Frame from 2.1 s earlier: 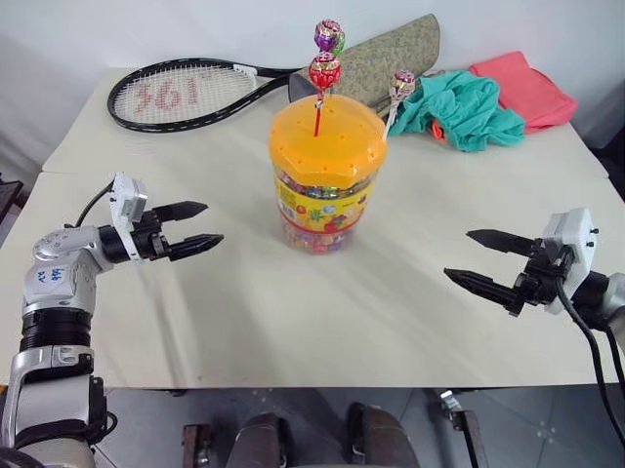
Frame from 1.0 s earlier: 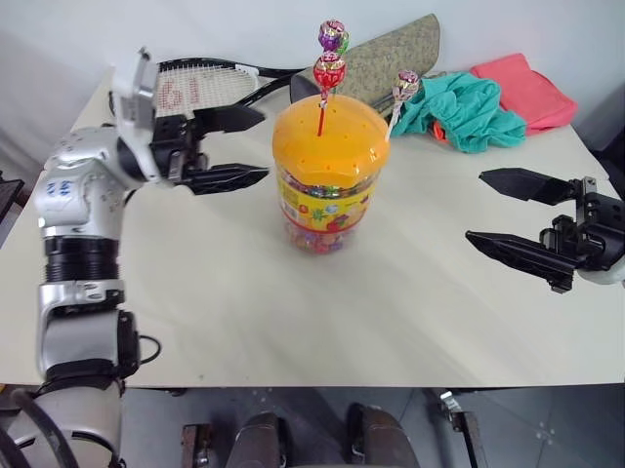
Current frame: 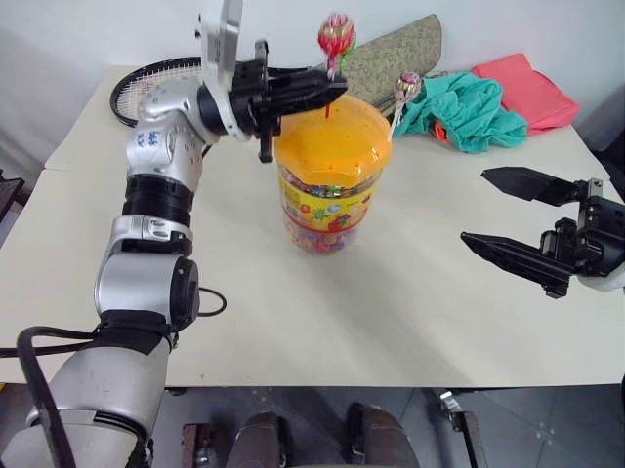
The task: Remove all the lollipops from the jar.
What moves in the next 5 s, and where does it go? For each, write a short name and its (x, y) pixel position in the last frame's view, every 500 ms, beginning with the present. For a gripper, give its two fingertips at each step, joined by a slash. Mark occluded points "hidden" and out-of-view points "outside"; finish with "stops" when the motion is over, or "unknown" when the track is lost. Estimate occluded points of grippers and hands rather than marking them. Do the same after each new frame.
red lollipop: (334, 56) (250, 98) (165, 178) (160, 208) (166, 203) (173, 202) (179, 200) hidden hidden hidden hidden
purple lollipop: (331, 51) (327, 50) (322, 49) (322, 49) (323, 49) (327, 48) (338, 47) (343, 43) (346, 39) (356, 27) (251, 112)
left gripper: (343, 79)/(348, 86) (259, 114)/(261, 120) (167, 190)/(166, 195) (166, 198)/(172, 208) (209, 106)/(240, 135) (300, 68)/(312, 116) (328, 71)/(339, 105) (336, 68)/(344, 93) (343, 62)/(349, 77) (355, 47)/(360, 54) (253, 128)/(255, 134)
right gripper: (481, 174)/(460, 234) (472, 170)/(457, 231) (459, 173)/(450, 234) (454, 173)/(446, 232) (462, 174)/(451, 233) (478, 175)/(458, 235) (481, 180)/(460, 238) (487, 171)/(463, 231) (494, 160)/(469, 222) (501, 149)/(475, 213) (487, 148)/(469, 210)

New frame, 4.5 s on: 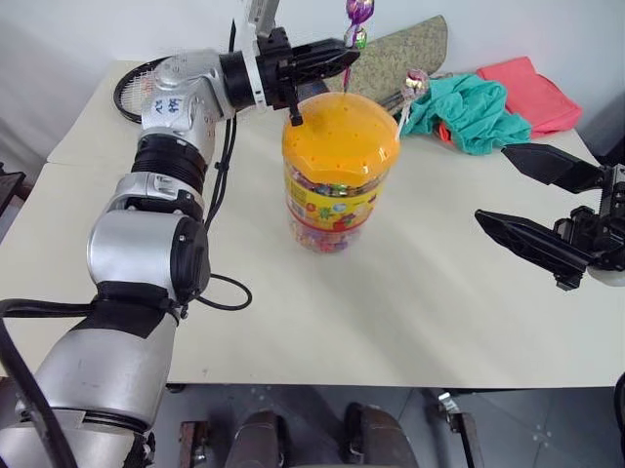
purple lollipop: (356, 27) (251, 112) (146, 197) (63, 267) (63, 277) hidden (66, 277) (67, 276) (67, 276) hidden hidden
green lollipop: (353, 53) (349, 54) (346, 55) (345, 56) (350, 56) (350, 55) (353, 55) (356, 51) (357, 45) hidden (130, 136)
left gripper: (355, 47)/(360, 54) (253, 128)/(255, 134) (150, 208)/(150, 214) (68, 263)/(72, 269) (70, 213)/(100, 226) (236, 55)/(266, 97) (322, 44)/(348, 75) (356, 48)/(371, 65) (363, 46)/(367, 52) outside (139, 135)/(139, 141)
right gripper: (501, 149)/(475, 213) (487, 148)/(469, 210) (473, 148)/(464, 208) (462, 146)/(460, 205) (460, 141)/(459, 200) (467, 144)/(460, 205) (498, 139)/(480, 201) (523, 129)/(498, 192) (525, 128)/(501, 191) (520, 123)/(500, 188) (491, 131)/(482, 195)

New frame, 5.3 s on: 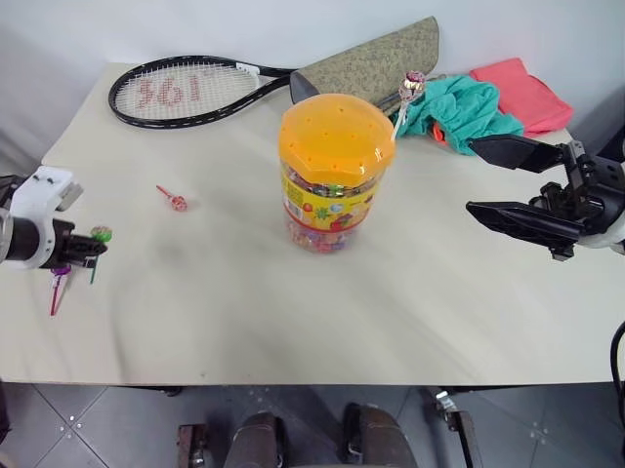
red lollipop: (174, 199) (179, 198) (177, 198) (171, 199) hidden (161, 204) (161, 204) (161, 204) (162, 203) (165, 202) (169, 201)
green lollipop: (100, 250) (98, 289) (95, 299) (89, 302) (81, 308) (79, 310) hidden hidden (82, 309) stops
brown lollipop with white stick: (408, 99) (415, 100) (413, 100) (407, 99) (397, 100) (389, 103) hidden (504, 243) (499, 255) (496, 261) hidden
left gripper: (106, 246)/(106, 251) (83, 248)/(113, 260) (145, 176)/(173, 210) (201, 126)/(216, 182) (211, 127)/(217, 191) (215, 123)/(219, 188) (223, 120)/(228, 183) (231, 127)/(234, 184) (226, 150)/(227, 204) (209, 173)/(219, 216) (201, 200)/(217, 234)
right gripper: (468, 143)/(466, 205) (457, 147)/(457, 207) (419, 140)/(409, 192) (396, 133)/(379, 180) (396, 105)/(372, 143) (390, 89)/(368, 107) (456, 18)/(443, 21) (487, 186)/(480, 189) (496, 239)/(469, 247) (466, 229)/(438, 254) (413, 259)/(399, 297)

